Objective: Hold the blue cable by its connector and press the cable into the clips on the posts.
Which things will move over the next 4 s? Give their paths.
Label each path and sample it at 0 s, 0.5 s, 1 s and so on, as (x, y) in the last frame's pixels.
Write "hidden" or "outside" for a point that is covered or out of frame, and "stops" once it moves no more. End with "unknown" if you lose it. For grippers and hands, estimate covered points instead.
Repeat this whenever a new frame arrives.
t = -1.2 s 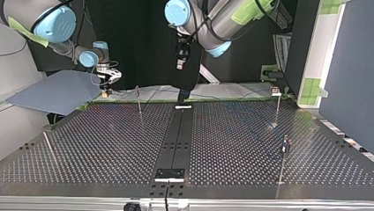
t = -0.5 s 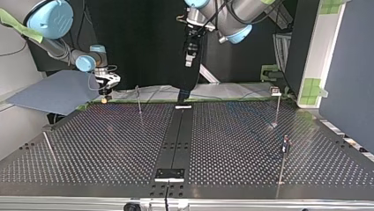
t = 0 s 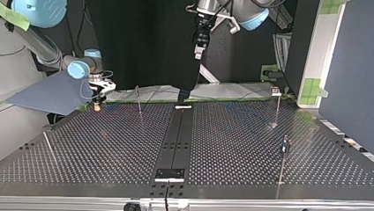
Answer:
robot's left gripper: (198, 55) (204, 52) (203, 49) stops

